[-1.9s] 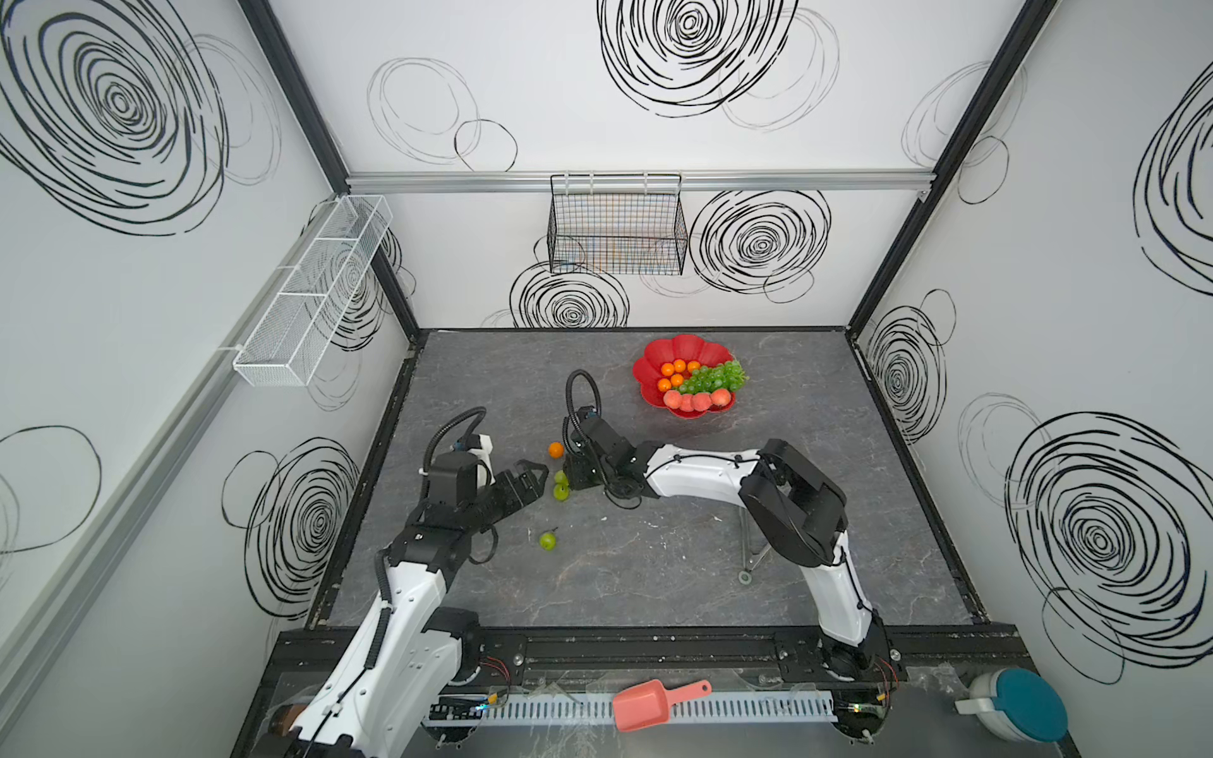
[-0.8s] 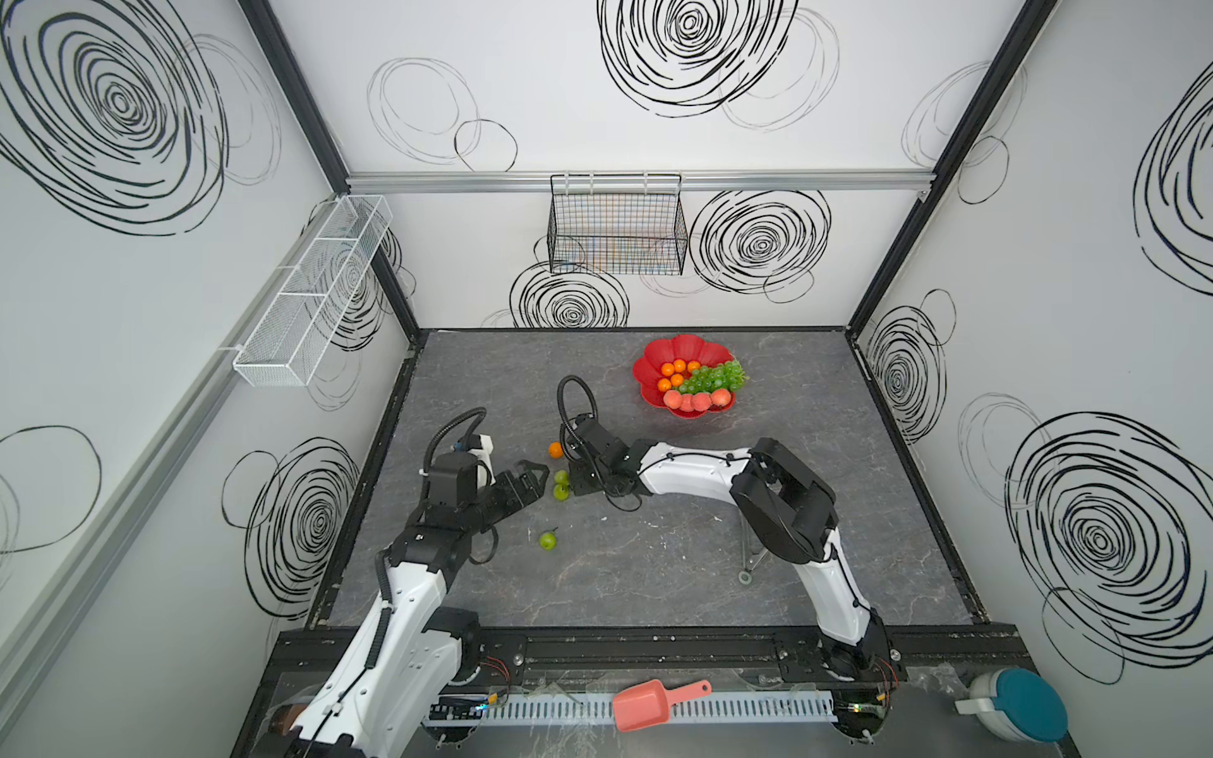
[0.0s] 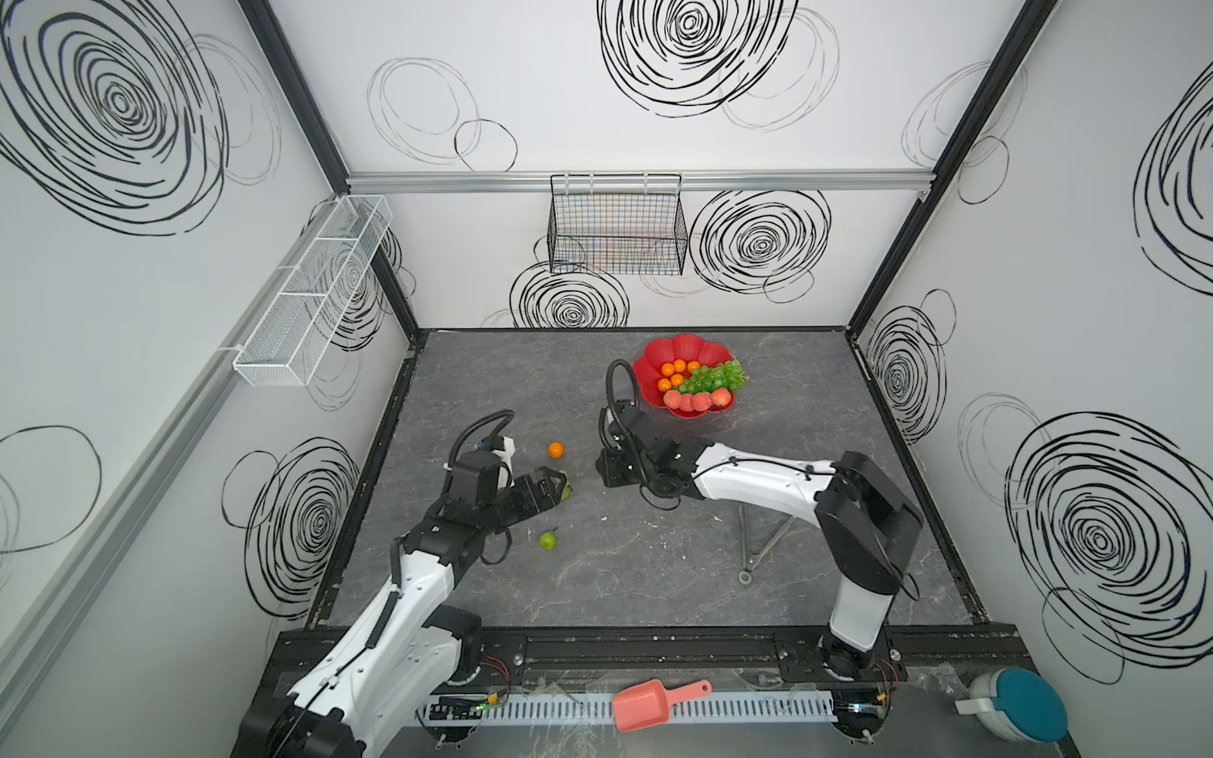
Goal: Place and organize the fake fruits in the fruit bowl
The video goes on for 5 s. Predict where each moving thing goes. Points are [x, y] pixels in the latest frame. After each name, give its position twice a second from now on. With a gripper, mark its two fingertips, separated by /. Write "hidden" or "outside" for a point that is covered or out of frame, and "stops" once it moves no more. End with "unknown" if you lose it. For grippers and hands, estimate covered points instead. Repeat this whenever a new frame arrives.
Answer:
left gripper: [557, 468]/[567, 485] [607, 440]/[614, 457] [643, 402]/[648, 419] [662, 373]/[667, 390] [666, 356]/[673, 372] [657, 347]/[665, 362] [654, 347]/[661, 362] [654, 347]/[660, 363] [640, 373]/[646, 390] [592, 409]/[599, 426] [533, 427]/[542, 442]
right gripper: [599, 460]/[603, 478] [665, 431]/[666, 448] [705, 396]/[705, 412] [705, 362]/[705, 377] [694, 341]/[694, 356] [690, 340]/[691, 356] [684, 345]/[690, 362] [695, 327]/[697, 346] [704, 348]/[704, 366] [655, 400]/[658, 420] [578, 437]/[586, 457]

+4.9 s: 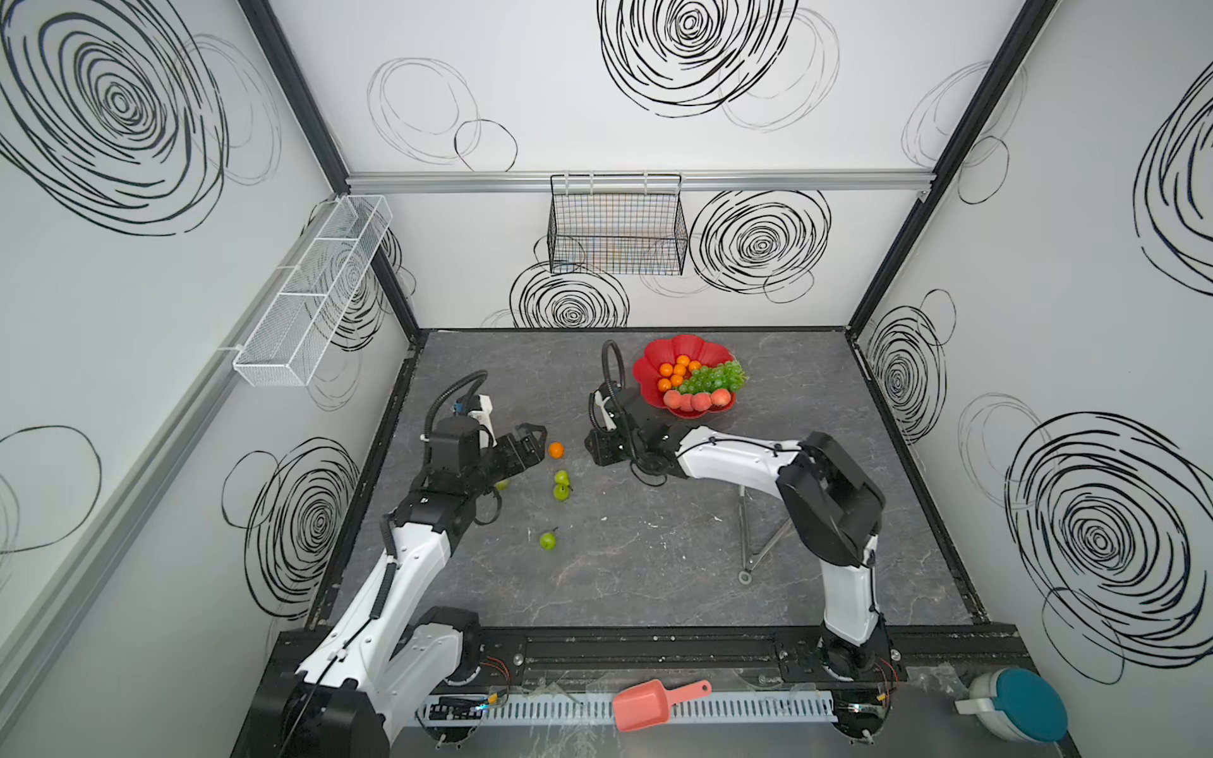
small orange fruit: [555, 449] [555, 449] hidden hidden hidden hidden hidden [696, 424] hidden hidden hidden
left gripper: [536, 426]/[546, 442] [517, 430]/[529, 443] [516, 432]/[527, 445] [516, 434]/[527, 447] [517, 434]/[527, 447] [547, 443]/[554, 459] [584, 448]/[589, 466] [627, 433]/[631, 452] [649, 395]/[653, 412] [665, 368]/[669, 385] [661, 352]/[669, 368]
right gripper: [586, 436]/[593, 457] [550, 440]/[557, 459] [544, 440]/[552, 459] [546, 444]/[552, 460] [546, 445]/[552, 460] [584, 450]/[590, 465] [634, 445]/[638, 461] [694, 418]/[695, 433] [719, 382]/[719, 397] [710, 352]/[710, 367] [696, 339]/[696, 354]

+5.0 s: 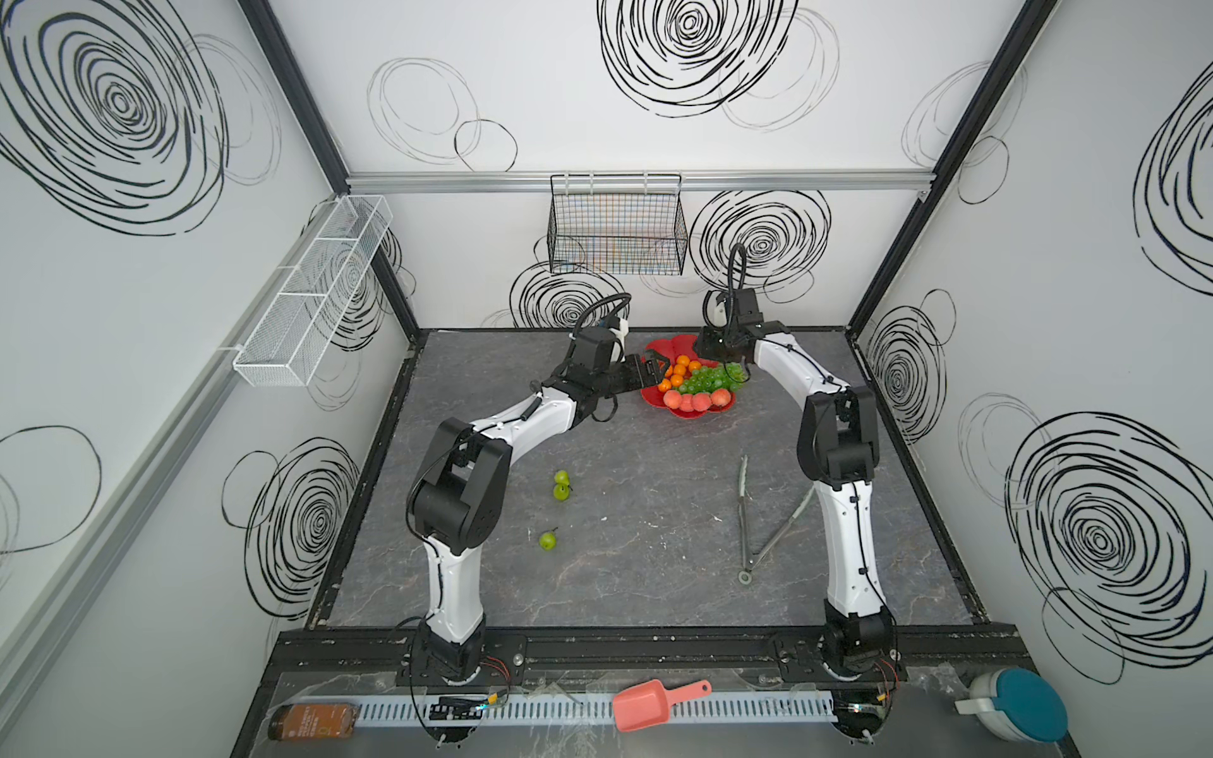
left gripper: [661, 352]/[669, 368] [661, 352]/[669, 368] [661, 352]/[669, 368] [661, 353]/[668, 369] [647, 371]/[652, 388] [608, 421]/[613, 438] [579, 466]/[585, 483] [539, 463]/[550, 479] [521, 460]/[532, 475] stops
right gripper: [696, 339]/[696, 354] [694, 341]/[696, 356] [691, 342]/[694, 359] [693, 329]/[696, 347] [699, 332]/[700, 351] [713, 386]/[713, 405] [673, 448]/[679, 470] [616, 488]/[625, 511] [576, 490]/[585, 513] [556, 484]/[564, 506] [560, 477]/[565, 498]

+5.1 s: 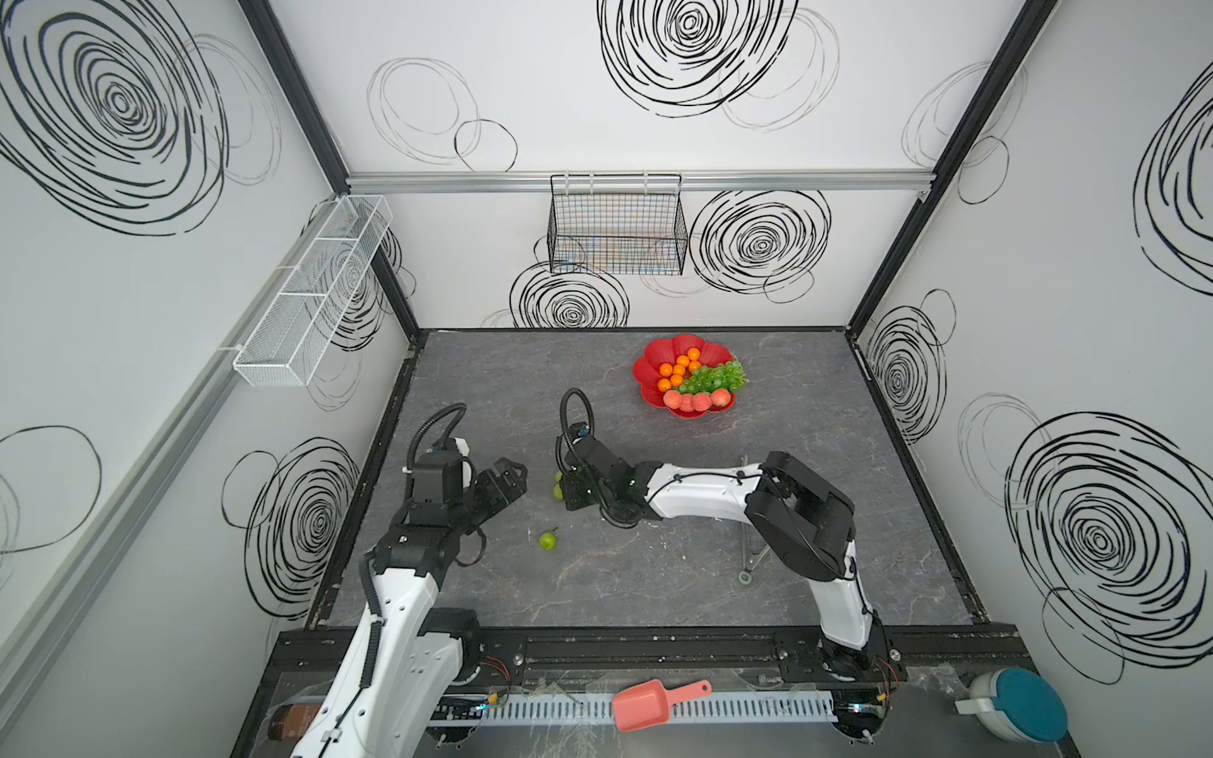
small green pear: [563, 479] [563, 479] [565, 478] [614, 471] [663, 446] [690, 416] [686, 393] [664, 382] [659, 387] stops
left gripper: [516, 460]/[527, 474] [516, 460]/[527, 474] [527, 459]/[538, 472] [581, 459]/[588, 475] [618, 438]/[623, 455] [631, 399]/[637, 416] [632, 369]/[638, 386] [626, 362]/[633, 379] [627, 362]/[635, 379] [630, 368]/[636, 385] [619, 394]/[625, 411]
right gripper: [561, 476]/[565, 496] [563, 476]/[565, 493] [567, 472]/[569, 489] [618, 464]/[619, 481] [669, 440]/[668, 457] [697, 410]/[696, 426] [694, 387]/[692, 402] [671, 374]/[670, 390] [665, 378]/[664, 393] [670, 369]/[671, 387] [672, 385]/[676, 405]

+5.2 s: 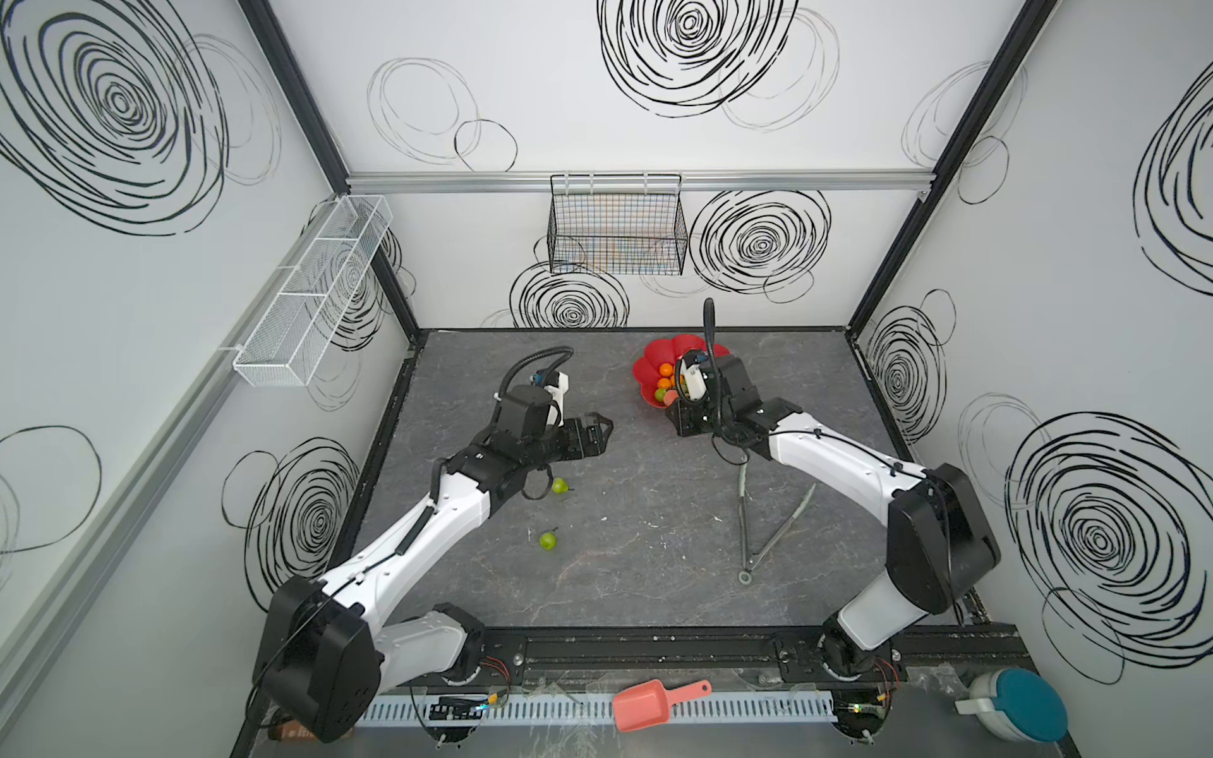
small green pear: [559, 487] [559, 489] [559, 487] [559, 489] [559, 489] [553, 480] [552, 474] [554, 473] [565, 468] [602, 438] [656, 402]
left gripper: [606, 415]/[612, 432] [556, 444]/[564, 460] [523, 448]/[533, 462] [523, 449]/[534, 462] [523, 449]/[534, 462] [523, 449]/[534, 462] [523, 449]/[534, 462] [524, 449]/[535, 462] [527, 447]/[538, 462] [574, 445]/[582, 462] [619, 405]/[624, 422]
right gripper: [669, 407]/[675, 428] [639, 464]/[652, 484] [593, 484]/[609, 505] [568, 481]/[585, 502] [557, 476]/[574, 498] [549, 470]/[564, 490] [548, 468]/[559, 485] [550, 467]/[561, 482] [563, 460]/[572, 476] [602, 430]/[610, 445] [657, 395]/[664, 410]

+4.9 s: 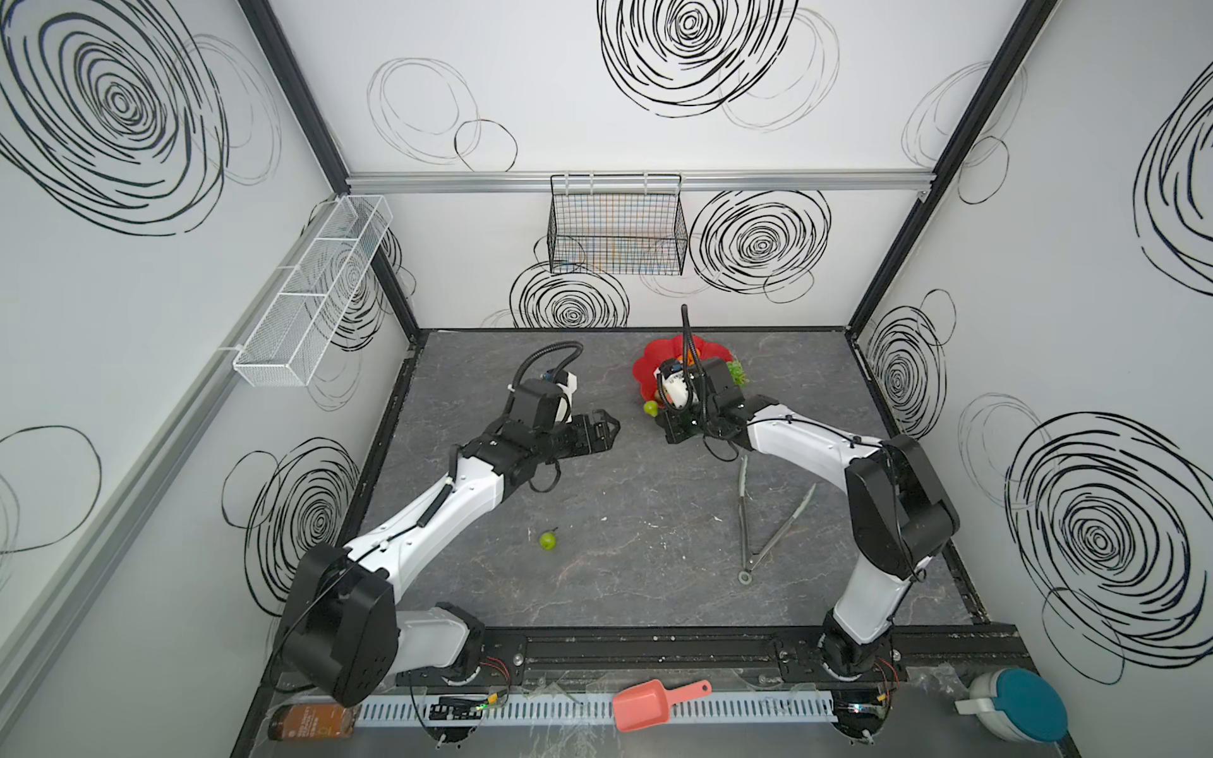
left gripper: [612, 413]/[618, 430] [627, 386]/[633, 403] [624, 371]/[629, 388] [625, 370]/[631, 387] [620, 368]/[625, 385] [608, 383]/[614, 400] [574, 436]/[582, 453] [533, 455]/[544, 470] [512, 456]/[524, 470] [505, 455]/[518, 468] [500, 455]/[514, 468]
right gripper: [652, 400]/[660, 415] [662, 384]/[669, 399] [656, 377]/[663, 392] [654, 381]/[660, 396] [652, 379]/[663, 398] [661, 385]/[673, 404] [635, 462]/[652, 481] [580, 510]/[597, 529] [558, 526]/[575, 545] [549, 528]/[566, 549] [538, 527]/[555, 546]

